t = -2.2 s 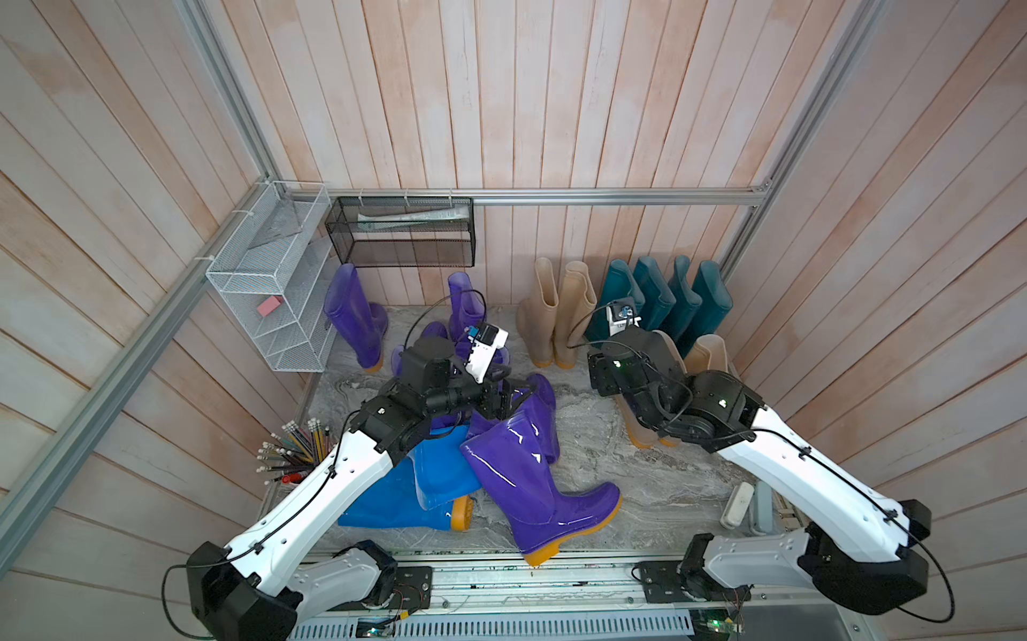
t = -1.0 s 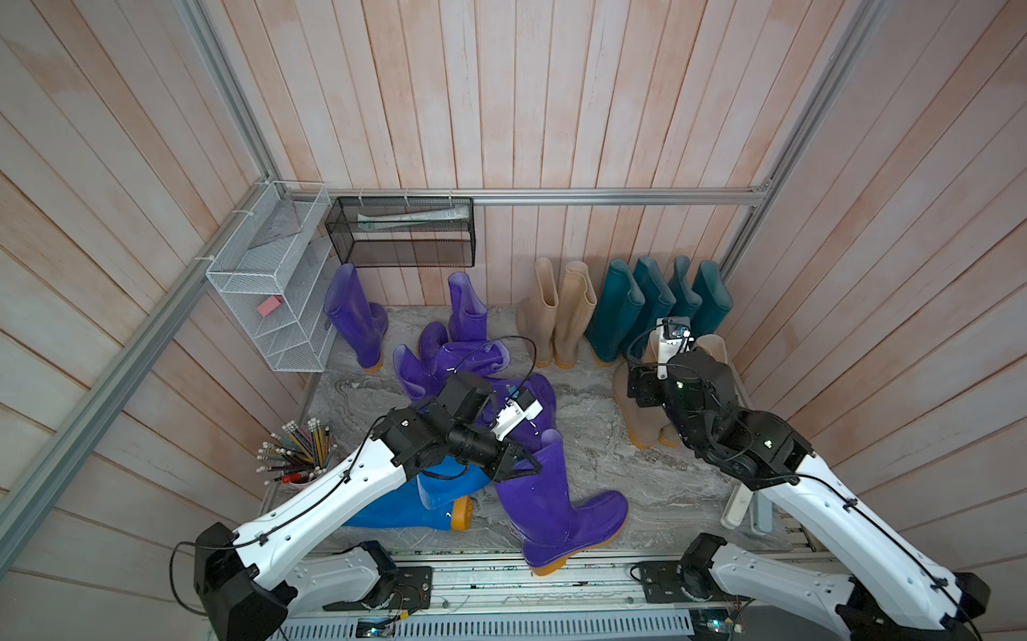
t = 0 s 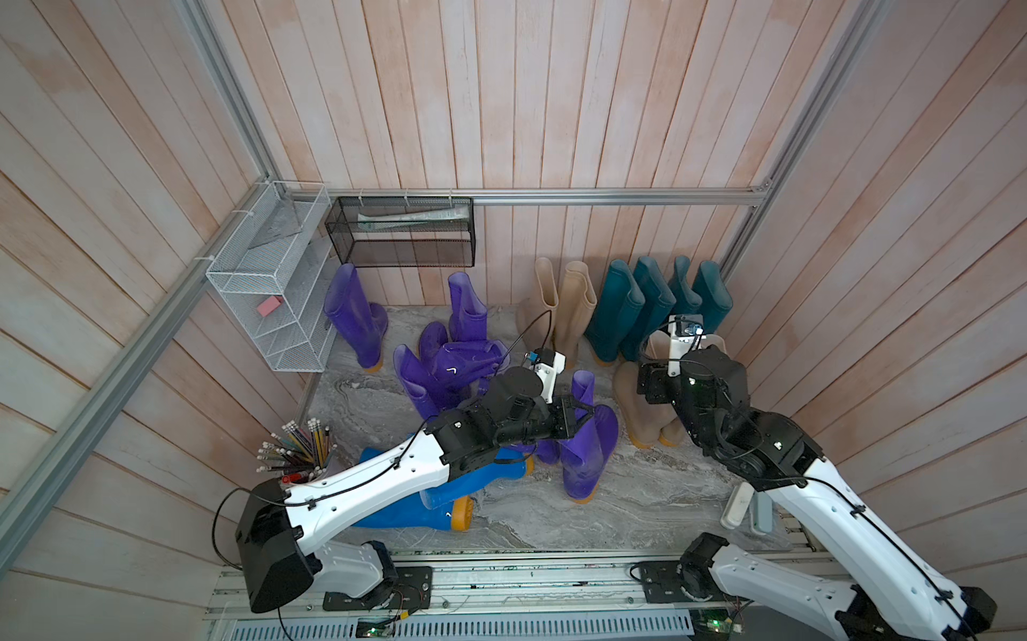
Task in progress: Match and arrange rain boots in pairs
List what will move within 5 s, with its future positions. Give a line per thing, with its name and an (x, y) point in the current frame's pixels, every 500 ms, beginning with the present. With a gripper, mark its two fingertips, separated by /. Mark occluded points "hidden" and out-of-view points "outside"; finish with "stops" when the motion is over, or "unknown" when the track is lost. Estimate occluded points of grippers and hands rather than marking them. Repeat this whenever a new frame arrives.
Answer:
purple rain boot: (586, 439) (591, 415) (599, 411) (606, 406) (610, 403) (614, 400) (617, 398) stops
robot's left gripper: (592, 410)/(593, 410) (595, 389)/(596, 389) (603, 362)/(629, 356) (537, 328)/(566, 324) (467, 344)/(495, 340) (456, 350)/(481, 347) (453, 346)/(478, 343) (452, 346)/(477, 343) (448, 344)/(473, 341) (412, 343)/(439, 334) (409, 342)/(435, 334)
robot's right gripper: (640, 354)/(681, 351) (639, 355)/(680, 352) (643, 356)/(684, 353) (625, 355)/(665, 351) (606, 366)/(645, 363) (629, 368)/(631, 368) (631, 357)/(633, 356) (618, 354)/(635, 348) (577, 342)/(610, 331) (483, 391)/(514, 380) (456, 423)/(484, 410)

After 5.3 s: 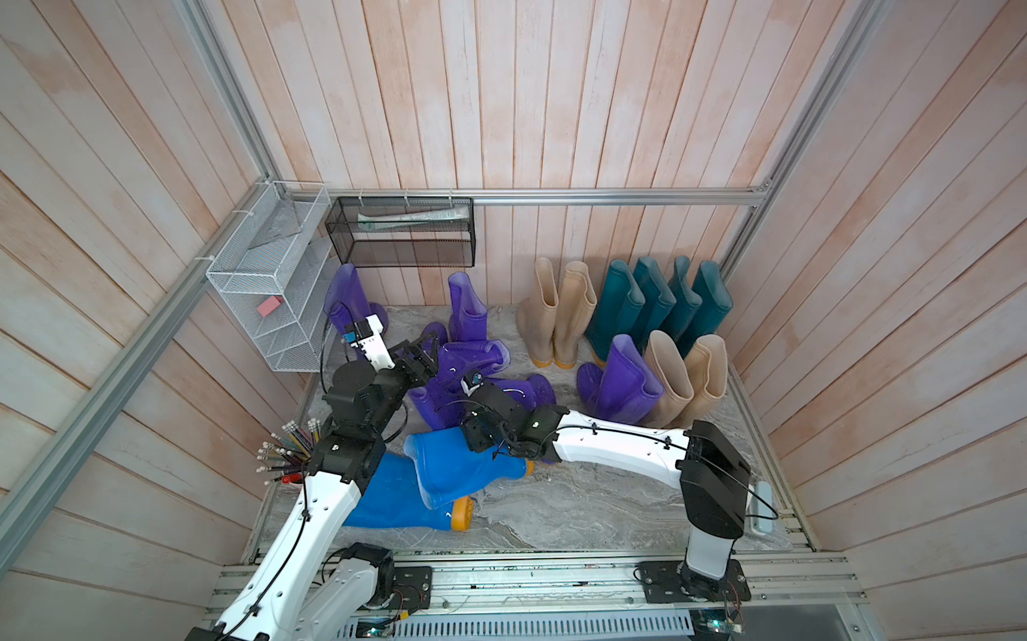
purple rain boot: (517, 417) (523, 417) (528, 416) (530, 413) (542, 409) (551, 405) (551, 400) (553, 393) (556, 388) (547, 390) (530, 392)
robot's left gripper: (409, 342)/(435, 333) (411, 341)/(437, 333) (419, 342)/(444, 334) (420, 342)/(445, 335) (422, 342)/(446, 335) (422, 342)/(446, 335) (433, 343)/(455, 338) (439, 343)/(460, 340) (530, 376)/(548, 380) (549, 376)/(568, 381) (503, 357)/(531, 360)
robot's right gripper: (462, 426)/(485, 414) (488, 421)/(489, 420) (507, 399)/(533, 391) (484, 397)/(523, 388) (526, 391)/(532, 390) (543, 371)/(544, 371) (580, 354)/(581, 354) (568, 358)/(577, 357) (564, 357)/(569, 356) stops

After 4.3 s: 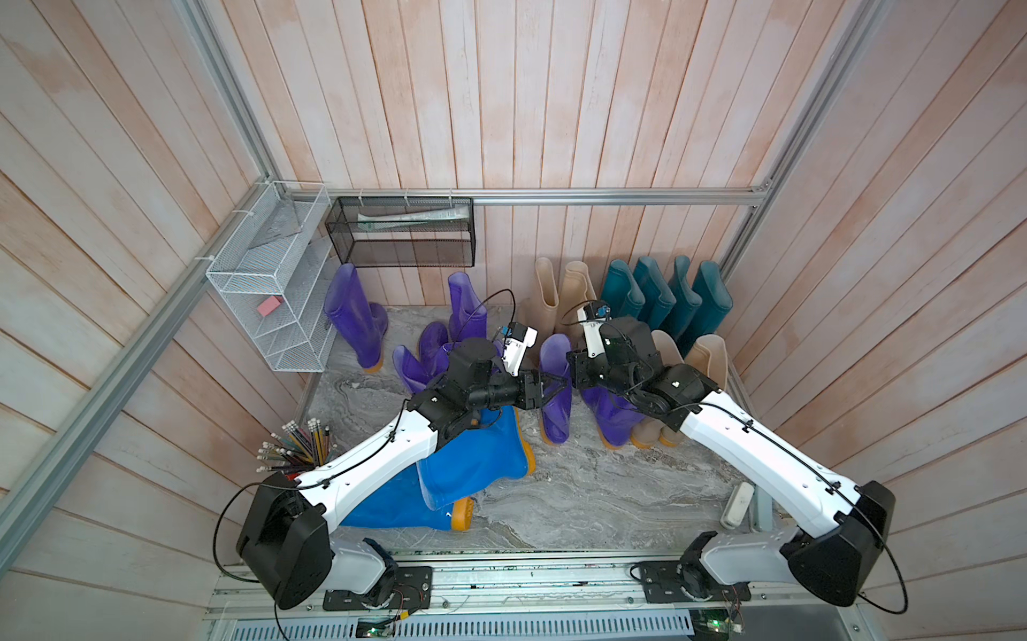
purple rain boot: (557, 388) (533, 393) (526, 391) (526, 391) (526, 391) (527, 392) (535, 394) (554, 392) (558, 388) (560, 393) (565, 399)
robot's left gripper: (553, 380)/(567, 383) (524, 355)/(550, 361) (469, 369)/(495, 367) (489, 385)/(502, 383) (475, 374)/(484, 371) (488, 383)/(495, 381) (504, 399)/(518, 398) (537, 382)/(548, 381) (552, 370)/(561, 367) (528, 357)/(538, 353) (502, 391)/(517, 391)
robot's right gripper: (567, 355)/(572, 355) (564, 355)/(568, 355) (524, 386)/(547, 376) (533, 381)/(557, 371) (536, 383)/(561, 373) (537, 383)/(562, 373) (537, 382)/(565, 371) (544, 407)/(571, 390) (542, 415)/(575, 398) (567, 388)/(569, 387) (574, 388)/(575, 388)

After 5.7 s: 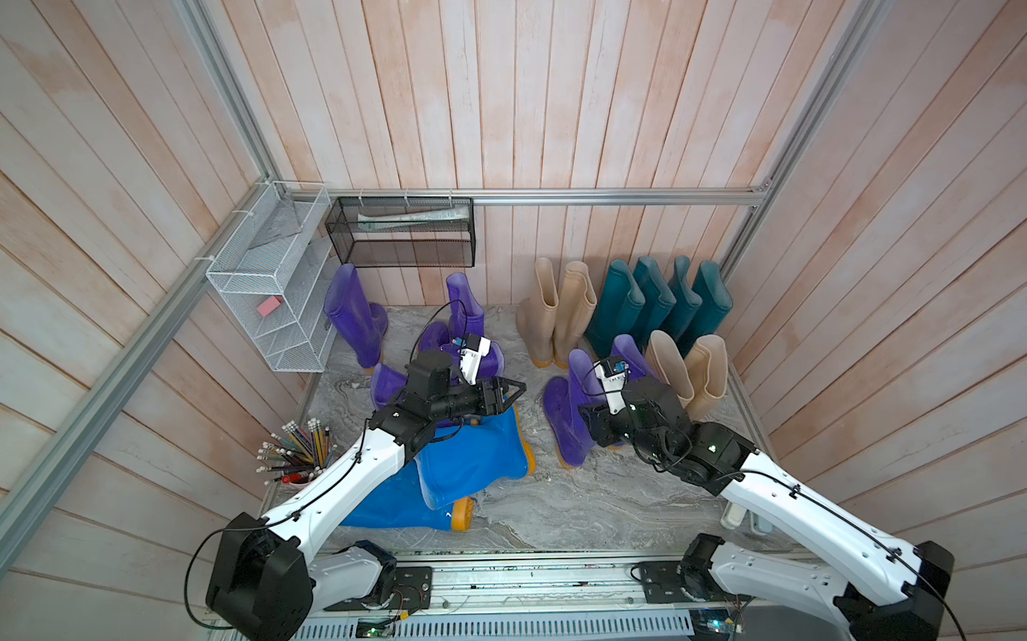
purple rain boot: (575, 409) (574, 404) (572, 398) (572, 393) (568, 393) (552, 395) (548, 398) stops
purple rain boot: (467, 314) (467, 314) (467, 314) (467, 314) (467, 314) (467, 314) (467, 314) (467, 314) (467, 314) (473, 313) (491, 315)
robot's left gripper: (509, 388)/(525, 388) (516, 393)/(532, 394) (493, 363)/(511, 364) (491, 367)/(510, 367) (459, 357)/(486, 357) (451, 341)/(483, 338) (452, 330)/(483, 325) (420, 353)/(457, 349) (451, 302)/(487, 297) (478, 297)/(480, 297) (497, 295)/(498, 295)
robot's right gripper: (579, 407)/(600, 400) (567, 392)/(591, 382) (580, 364)/(582, 364) (573, 371)/(587, 366) (565, 362)/(590, 353) (553, 333)/(579, 324) (550, 352)/(576, 343) (512, 379)/(537, 367) (539, 370)/(567, 361) (554, 369)/(583, 362) (559, 368)/(587, 361)

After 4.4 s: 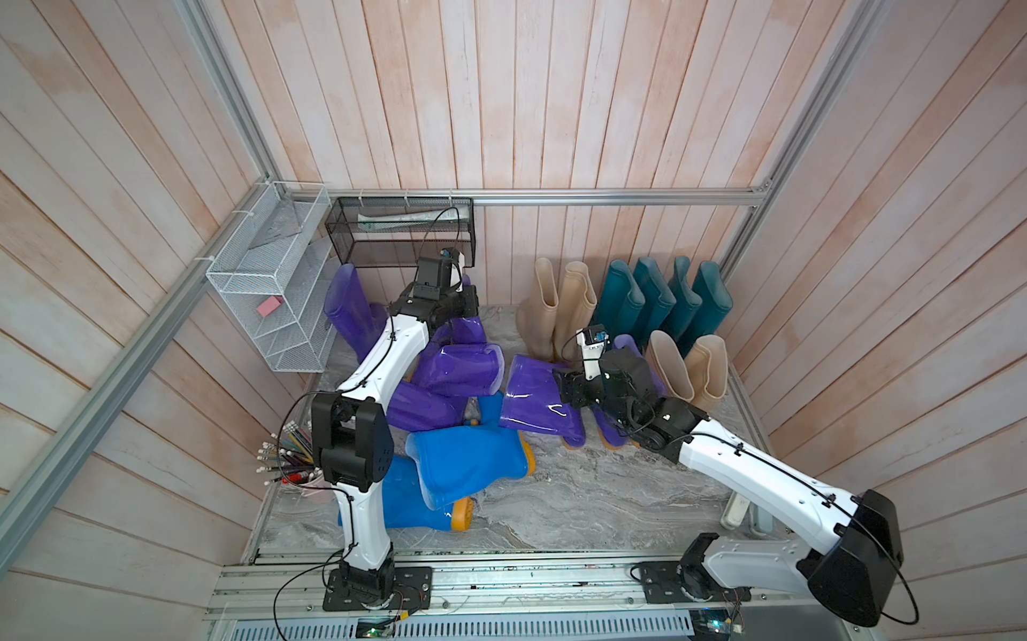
purple rain boot: (467, 314) (487, 314) (498, 316) stops
purple rain boot: (454, 364) (453, 369) (451, 373) (450, 370) (446, 360) (436, 347) (427, 334) stops
tall purple rain boot: (414, 409) (410, 416) (402, 427) stops
robot's left gripper: (473, 298)/(476, 298) (499, 298)/(500, 298) (481, 282)/(513, 289) (450, 310)/(493, 320) (474, 395)/(508, 411) (469, 404)/(470, 404) (404, 333)/(405, 333) (416, 313)/(418, 313) (405, 302)/(435, 301) (402, 282)/(438, 297) (409, 299)/(428, 312)

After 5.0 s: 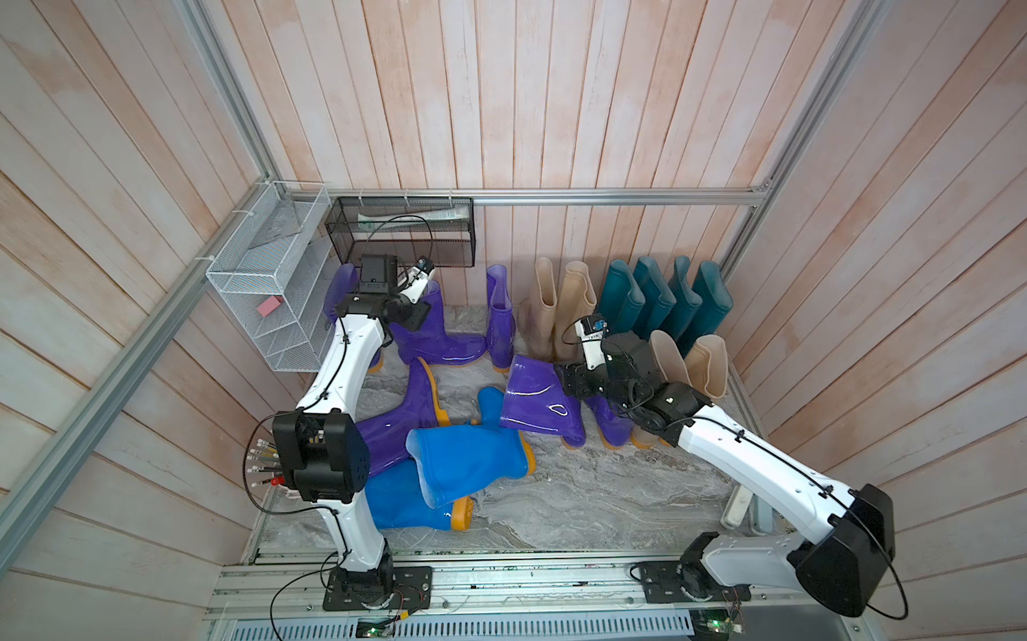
purple rain boot: (433, 332) (433, 330) (408, 312) stops
blue rain boot: (470, 457) (470, 457) (470, 457) (470, 457) (470, 457) (470, 457) (470, 457) (472, 451) (474, 446) (477, 441) (507, 430)
robot's left gripper: (409, 299)/(428, 312) (415, 303)/(415, 303) (388, 290)/(389, 290) (380, 285)/(381, 284) (383, 289)/(384, 288) (379, 286)/(392, 280) (388, 279)/(410, 272) (366, 338)/(399, 328) (331, 362)/(366, 345) (356, 422)/(381, 397) (398, 407)/(423, 384)
robot's right gripper: (555, 365)/(583, 357) (554, 366)/(583, 357) (556, 363)/(584, 355) (561, 367)/(589, 358) (562, 370)/(590, 361) (563, 370)/(591, 361) (545, 374)/(574, 362) (444, 437)/(472, 407) (412, 451)/(445, 412) (451, 421)/(456, 415) (499, 400)/(510, 392)

